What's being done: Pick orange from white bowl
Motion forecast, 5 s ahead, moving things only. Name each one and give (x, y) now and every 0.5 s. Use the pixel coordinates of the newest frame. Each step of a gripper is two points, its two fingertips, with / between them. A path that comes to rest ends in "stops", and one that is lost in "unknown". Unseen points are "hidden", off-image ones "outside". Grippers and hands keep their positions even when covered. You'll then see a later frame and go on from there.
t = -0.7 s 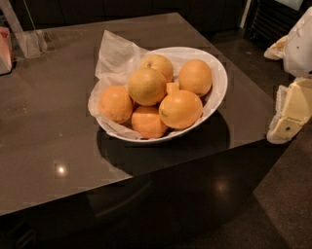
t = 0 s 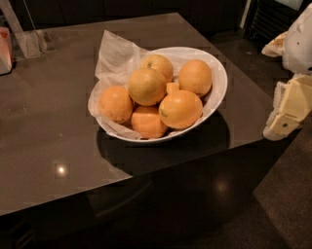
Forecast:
robot gripper: (270, 135)/(264, 52) (234, 110)/(232, 40) (214, 97)/(214, 32) (202, 89)/(203, 28) (183, 91)/(189, 31) (162, 98)/(174, 38) (149, 105)/(164, 43) (139, 111)/(157, 47) (134, 116)/(151, 51) (130, 114)/(146, 53) (129, 105)/(143, 60)

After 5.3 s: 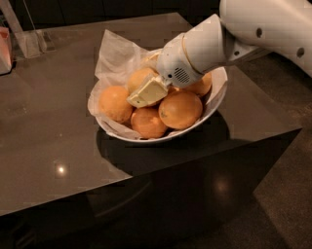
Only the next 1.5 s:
yellowish orange: (146, 87) (150, 77) (155, 68) (157, 62)
robot gripper: (130, 100)/(141, 66) (135, 92)/(143, 58) (141, 84)/(144, 51) (145, 79)/(145, 46)

